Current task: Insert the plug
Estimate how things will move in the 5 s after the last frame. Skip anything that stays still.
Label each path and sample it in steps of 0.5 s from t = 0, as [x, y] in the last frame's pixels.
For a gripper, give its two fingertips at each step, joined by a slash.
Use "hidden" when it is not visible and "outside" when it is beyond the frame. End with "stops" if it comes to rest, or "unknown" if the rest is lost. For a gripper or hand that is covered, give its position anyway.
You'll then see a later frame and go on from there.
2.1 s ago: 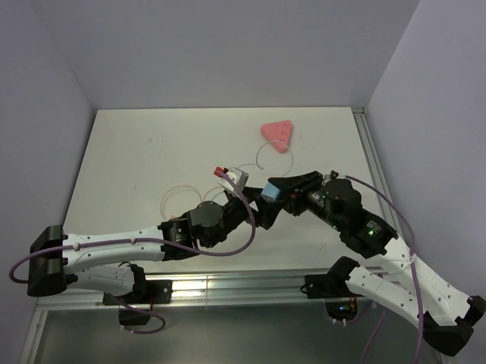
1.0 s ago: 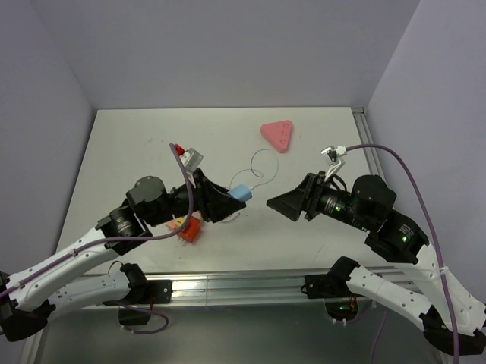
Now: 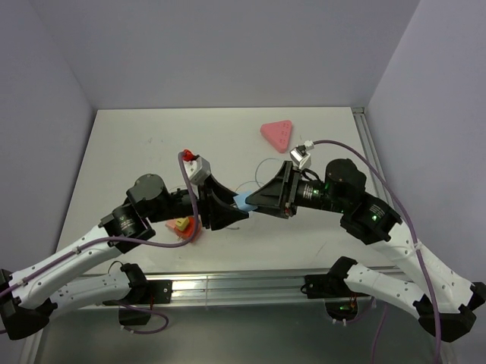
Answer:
light blue charger plug with cable: [245, 202] [243, 205] [243, 207] [257, 208] [281, 209] [286, 213] [287, 215] [288, 216] stops
robot's left gripper: [245, 200]/[248, 213] [243, 202]/[246, 216] [242, 205]/[245, 218] [212, 184]/[234, 198] [168, 227]/[186, 217] [171, 218]/[199, 211] [177, 216]/[205, 222] [174, 217]/[198, 221] [175, 223]/[197, 225] [168, 221]/[195, 220] [171, 226]/[196, 225]
robot's right gripper: [247, 198]/[252, 205] [242, 196]/[246, 202] [241, 200]/[243, 204] [260, 197]/[264, 200] [282, 200]/[289, 201] [286, 205]/[292, 206] [288, 207]/[294, 208] stops

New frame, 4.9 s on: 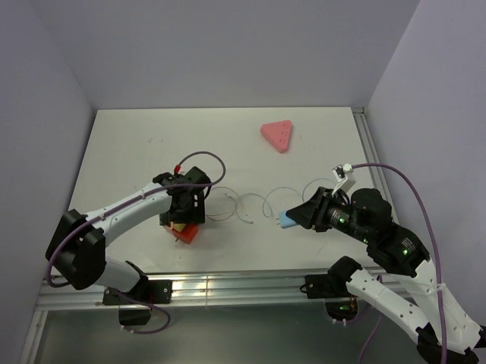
red cube socket with yellow and pink plugs: [185, 231] [185, 233] [195, 231] [207, 228] [207, 228] [207, 227] [207, 227] [207, 228] [209, 228] [211, 228] [212, 223]
robot's left gripper: [171, 225]/[196, 225] [173, 228]/[194, 229] [186, 231]/[204, 225] [196, 228]/[218, 215] [196, 211]/[220, 202] [200, 197]/[221, 214] [205, 200]/[216, 226] [205, 209]/[213, 236] [208, 210]/[215, 235] [208, 212]/[214, 237] [215, 214]/[218, 225]

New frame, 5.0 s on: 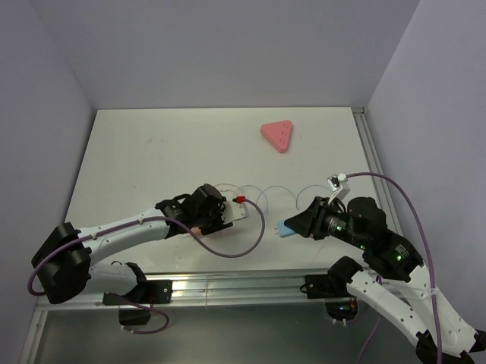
light blue charger plug with cable: [287, 228] [282, 229] [274, 229] [269, 230] [273, 228] [280, 226] stops
red cube socket with yellow and pink plugs: [212, 223] [217, 222] [232, 224] [244, 237] [246, 236] [242, 235] stops
robot's left gripper: [215, 214]/[218, 225] [214, 218]/[217, 229] [232, 210]/[238, 221] [240, 229]/[244, 241] [251, 221]/[255, 232] [245, 227]/[249, 238] [245, 225]/[250, 239] [245, 223]/[251, 239] [247, 222]/[253, 238] [235, 223]/[245, 247] [238, 229]/[243, 240]
robot's right gripper: [285, 220]/[291, 220] [282, 220]/[288, 221] [272, 220]/[278, 221] [265, 223]/[271, 224] [268, 220]/[274, 220] [280, 216]/[286, 217] stops

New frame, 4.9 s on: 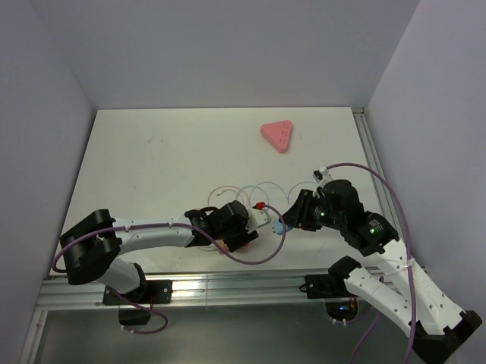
light blue charger plug with cable: [283, 227] [276, 231] [272, 235] [266, 238] [261, 235] [259, 232] [257, 232] [256, 232] [253, 232] [251, 235] [249, 245]
red cube socket with yellow and pink plugs: [239, 237] [242, 235] [244, 242] [245, 246] [243, 240] [242, 239] [241, 238] [239, 237] [238, 237] [238, 240] [233, 249]
robot's left gripper: [237, 227]/[243, 241] [233, 228]/[240, 243] [239, 239]/[246, 254] [242, 237]/[248, 253] [239, 232]/[246, 249] [239, 230]/[245, 248] [237, 228]/[243, 247] [234, 227]/[241, 245] [234, 226]/[241, 244] [233, 227]/[242, 244] [230, 237]/[237, 253]
robot's right gripper: [281, 218]/[287, 220] [274, 224]/[281, 225] [268, 229]/[274, 230] [263, 231]/[270, 232] [259, 227]/[265, 228] [257, 224]/[263, 225] [254, 224]/[260, 224] [254, 224]/[260, 225] [250, 223]/[257, 224] [249, 225]/[256, 226] [248, 240]/[253, 241]

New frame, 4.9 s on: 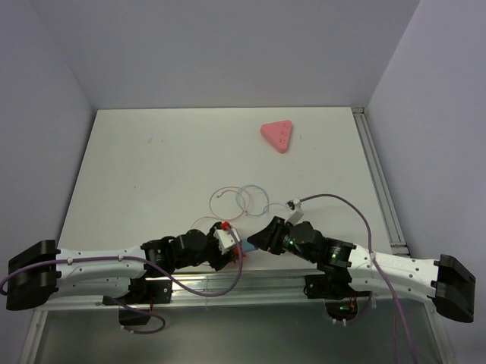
light blue charger plug with cable: [249, 244] [248, 247] [251, 241] [254, 244] [256, 244] [253, 237] [248, 234] [245, 235] [240, 238] [241, 245] [243, 250]
red cube socket with yellow and pink plugs: [233, 248] [231, 252] [234, 249] [238, 254] [241, 255] [238, 246] [235, 241] [232, 240] [228, 243] [226, 250] [227, 255]
robot's left gripper: [231, 237]/[238, 253] [230, 241]/[237, 257] [233, 239]/[240, 254] [237, 240]/[245, 255] [239, 242]/[246, 256] [233, 228]/[239, 245] [233, 230]/[239, 247] [231, 228]/[238, 245] [225, 230]/[233, 247] [222, 235]/[230, 252] [228, 243]/[233, 260]
robot's right gripper: [248, 239]/[253, 240] [245, 243]/[250, 244] [244, 236]/[248, 237] [247, 237]/[252, 238] [252, 240]/[256, 240] [249, 229]/[254, 230] [244, 232]/[250, 233] [242, 232]/[247, 233] [235, 233]/[240, 234] [232, 238]/[237, 240] [237, 249]/[241, 250]

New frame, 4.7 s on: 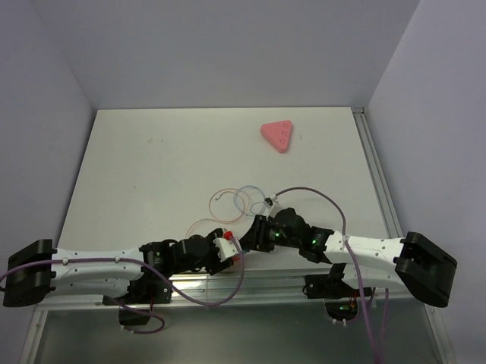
red cube socket with yellow and pink plugs: [227, 253] [227, 256] [227, 259] [225, 262] [224, 263] [224, 263] [224, 263] [224, 263] [223, 263] [221, 261] [220, 260]
robot's left gripper: [226, 240]/[232, 257] [231, 243]/[237, 259] [234, 241]/[242, 257] [231, 245]/[239, 261] [229, 238]/[244, 261] [222, 230]/[239, 251] [209, 243]/[219, 242] [215, 268]/[215, 268] [212, 275]/[212, 275] [214, 270]/[214, 270] [217, 272]/[217, 272]
robot's right gripper: [235, 245]/[240, 247] [238, 248]/[242, 250] [234, 248]/[237, 251] [230, 256]/[235, 260] [229, 261]/[241, 263] [233, 260]/[245, 262] [238, 261]/[249, 263] [238, 257]/[248, 258] [236, 255]/[244, 256] [235, 253]/[243, 255] [235, 250]/[239, 252]

